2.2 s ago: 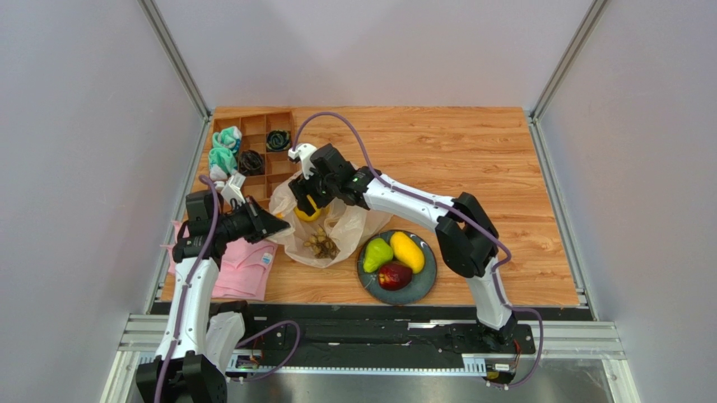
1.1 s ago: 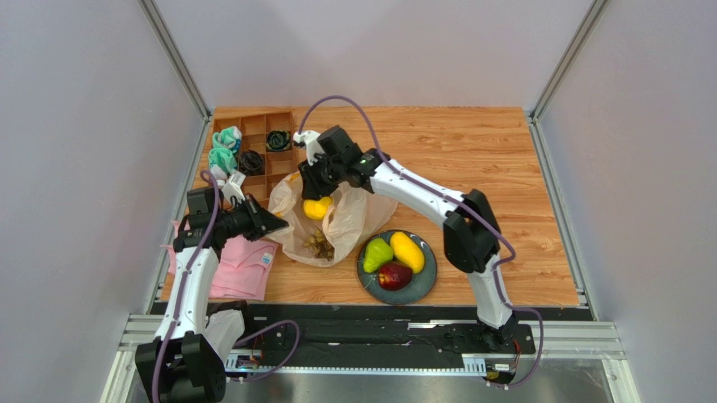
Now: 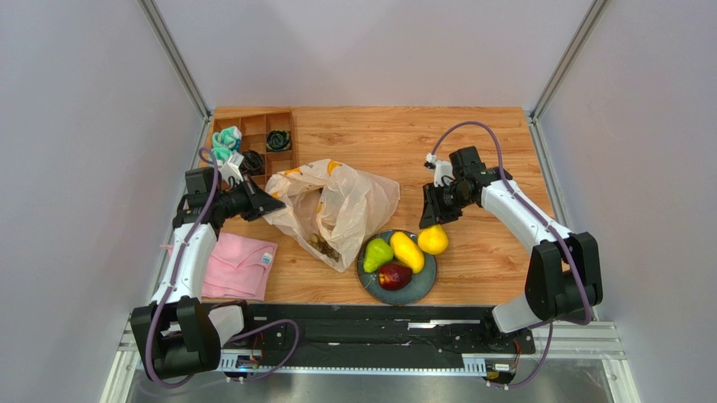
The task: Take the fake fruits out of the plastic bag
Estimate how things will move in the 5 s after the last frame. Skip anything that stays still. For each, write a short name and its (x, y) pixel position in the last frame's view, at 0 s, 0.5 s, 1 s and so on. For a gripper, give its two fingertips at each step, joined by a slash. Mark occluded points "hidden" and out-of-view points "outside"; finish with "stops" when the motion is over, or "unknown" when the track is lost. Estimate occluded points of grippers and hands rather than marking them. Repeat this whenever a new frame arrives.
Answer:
translucent plastic bag: (333, 210) (331, 210) (330, 210) (330, 210) (330, 210) (330, 210) (330, 210) (330, 210) (330, 210) (330, 208) (327, 191)
yellow pear: (432, 238) (431, 238) (423, 242) (416, 248) (413, 250) (414, 250) (414, 253) (411, 252) stops
green pear: (378, 254) (375, 258) (370, 264) (362, 268) stops
yellow mango: (407, 252) (405, 253) (399, 257) (393, 265) (390, 268) (391, 266) (391, 269) stops
dark red apple: (394, 275) (393, 277) (389, 283) (385, 290) stops
robot's left gripper: (284, 204)/(284, 204) (281, 208)/(281, 208) (279, 210)/(279, 210) (278, 211)/(278, 211) (278, 211)/(278, 211) (278, 211)/(278, 211) (278, 210)/(278, 210) (278, 210)/(278, 210) (278, 210)/(278, 210) (280, 202)/(280, 202) (278, 176)/(278, 176)
robot's right gripper: (422, 226)/(428, 225) (418, 228)/(425, 226) (410, 231)/(416, 229) (405, 237)/(411, 234) (384, 244)/(405, 234) (392, 226)/(416, 213) (411, 240)/(420, 234) (394, 231)/(403, 227) (384, 208)/(395, 199) (315, 213)/(323, 201) (325, 185)/(335, 180)

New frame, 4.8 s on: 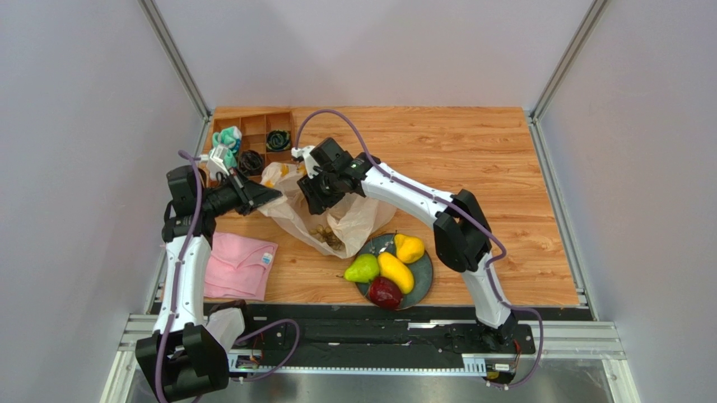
translucent plastic bag: (329, 207) (323, 165) (333, 216) stops
yellow-green starfruit: hidden hidden (334, 221) (338, 217) (338, 220) (336, 219) (335, 219) (334, 223) (334, 224) (334, 214) (391, 226)
brown longan bunch: (329, 237) hidden (317, 221) stops
robot's left gripper: (280, 192)/(280, 192) (275, 156)/(275, 156) (289, 225)/(289, 225) (287, 231)/(287, 231) (286, 228)/(286, 228) (286, 226)/(286, 226) (286, 226)/(286, 226) (286, 225)/(286, 225) (286, 224)/(286, 224) (285, 221)/(285, 221) (283, 213)/(283, 213)
robot's right gripper: (313, 210)/(323, 202) (351, 133)/(363, 130) (344, 219)/(354, 210) (334, 208)/(350, 192) (341, 229)/(354, 207) (349, 224)/(358, 202) (332, 226)/(337, 208) (340, 232)/(346, 210) (341, 224)/(343, 214) (345, 218)/(347, 205) (396, 216)/(401, 205)

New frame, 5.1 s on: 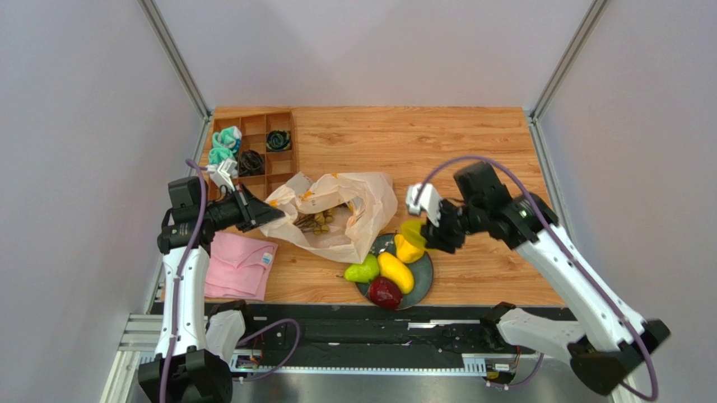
translucent plastic bag: (333, 214) (332, 213) (332, 213) (332, 214) (332, 214) (332, 214) (328, 199) (320, 165) (336, 232) (339, 229) (334, 220)
yellow-green starfruit: (414, 233) (423, 266) (423, 279) (420, 278) stops
brown longan bunch: (315, 222) (315, 221) (313, 222) (313, 222) (313, 222) (313, 222) (313, 211) (315, 184) (323, 223) stops
robot's left gripper: (283, 212)/(283, 212) (279, 206)/(279, 206) (276, 211)/(276, 211) (276, 212)/(276, 212) (276, 215)/(276, 215) (277, 212)/(277, 212) (278, 209)/(278, 209) (262, 140)/(262, 140) (288, 229)/(288, 229) (289, 211)/(289, 211) (288, 203)/(288, 203)
robot's right gripper: (427, 245)/(430, 230) (439, 277)/(432, 264) (437, 284)/(427, 275) (431, 279)/(422, 271) (431, 279)/(416, 263) (414, 224)/(407, 196) (349, 194)/(354, 167) (346, 122)/(346, 122) (374, 233)/(379, 219) (335, 222)/(340, 194) (341, 224)/(351, 213)

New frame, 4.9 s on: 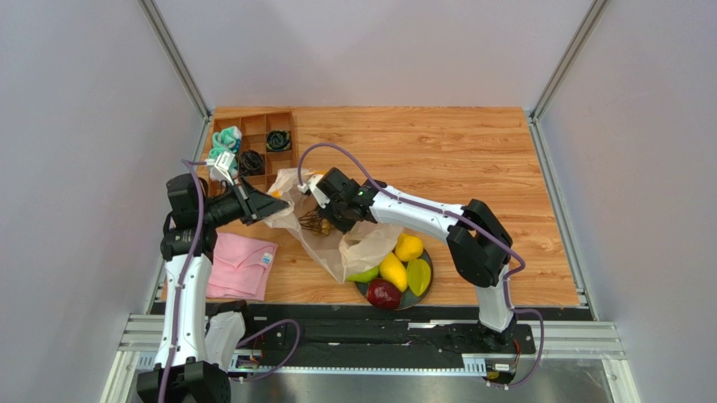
translucent plastic bag: (334, 222) (336, 211) (336, 205) (337, 196) (337, 192) (337, 191) (333, 191) (329, 187) stops
watermelon slice: hidden hidden hidden (367, 196) (352, 201) (330, 203) (329, 171) (382, 241) (392, 265) (396, 261) (400, 264)
brown longan bunch: (319, 223) (325, 219) (327, 216) (335, 213) hidden hidden (327, 208) stops
dark grape bunch: hidden (335, 198) (338, 200) (342, 196) hidden hidden (349, 199) (346, 195) (347, 195) (344, 194) (340, 191)
robot's left gripper: (288, 203)/(288, 203) (289, 208)/(289, 208) (289, 211)/(289, 211) (289, 207)/(289, 207) (289, 205)/(289, 205) (283, 172)/(283, 172) (279, 159)/(279, 159) (276, 155)/(276, 155) (273, 149)/(273, 149) (274, 154)/(274, 154) (275, 158)/(275, 158)
robot's right gripper: (339, 227)/(343, 221) (360, 219)/(379, 205) (369, 212)/(381, 203) (369, 202)/(377, 197) (352, 202)/(360, 196) (328, 218)/(331, 208) (333, 186)/(336, 173) (398, 253)/(396, 238) (402, 274)/(399, 262) (394, 263)/(394, 252) (390, 269)/(394, 237)

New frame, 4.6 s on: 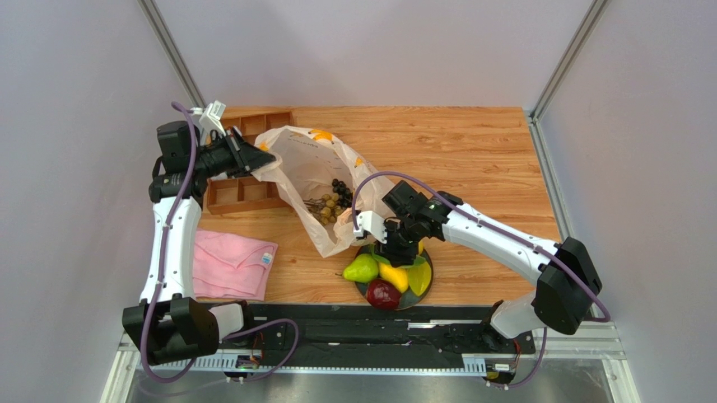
translucent plastic bag: (329, 189) (324, 187) (328, 199) (331, 210) (333, 213) (334, 219) (336, 218) (342, 216) (344, 218) (339, 223) (344, 209)
brown longan bunch: (325, 208) (324, 206) (319, 209) (318, 218) hidden hidden hidden hidden hidden (327, 240) hidden
dark grape bunch: (343, 194) (339, 190) (337, 189) hidden hidden hidden hidden (372, 210) (373, 210) (359, 207) (364, 211)
robot's left gripper: (275, 156)/(275, 156) (275, 158)/(275, 158) (280, 181)/(280, 181) (280, 198)/(280, 198) (283, 208)/(283, 208) (283, 209)/(283, 209) (286, 211)/(286, 211) (292, 218)/(292, 218) (293, 223)/(293, 223) (288, 218)/(288, 218) (289, 200)/(289, 200)
robot's right gripper: (394, 264)/(395, 253) (387, 262)/(392, 229) (346, 221)/(356, 190) (309, 226)/(318, 210) (314, 227)/(323, 203) (319, 215)/(319, 212) (325, 225)/(326, 214) (336, 234)/(336, 220) (332, 239)/(330, 223) (321, 234)/(321, 233) (330, 222)/(330, 222)

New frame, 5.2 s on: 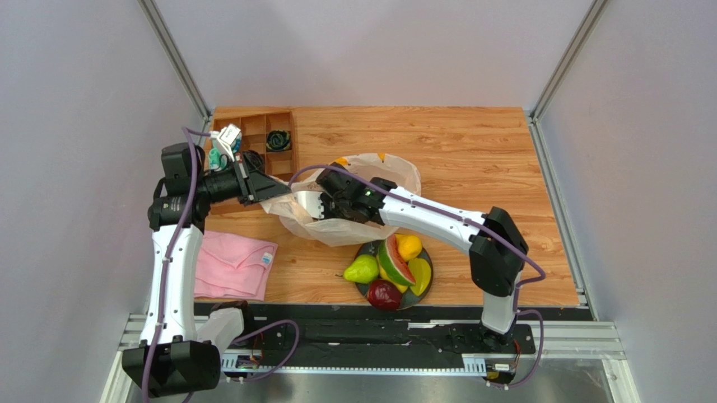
translucent plastic bag: (346, 201) (337, 198) (327, 195) (331, 194) (331, 178) (321, 167) (327, 173) (331, 176) stops
brown longan bunch: hidden (333, 207) (333, 195) (313, 178) (310, 152) (378, 230) (406, 250) (419, 263) (422, 262) (437, 251) (456, 237)
dark grape bunch: (367, 214) (354, 217) (342, 212) (330, 208) (330, 200) hidden (327, 196) (328, 200) stops
robot's left gripper: (288, 186)/(288, 186) (272, 179)/(272, 179) (259, 186)/(259, 186) (262, 179)/(262, 179) (261, 133)/(261, 133) (261, 110)/(261, 110) (266, 126)/(266, 126) (267, 128)/(267, 128) stops
robot's right gripper: (334, 212)/(334, 212) (329, 197)/(329, 197) (334, 181)/(334, 180) (316, 168)/(316, 168) (316, 143)/(316, 142) (385, 220)/(385, 220) (409, 241)/(409, 241) (421, 254)/(421, 254) (410, 257)/(412, 253) (394, 245)/(403, 227) (433, 228)/(455, 213)

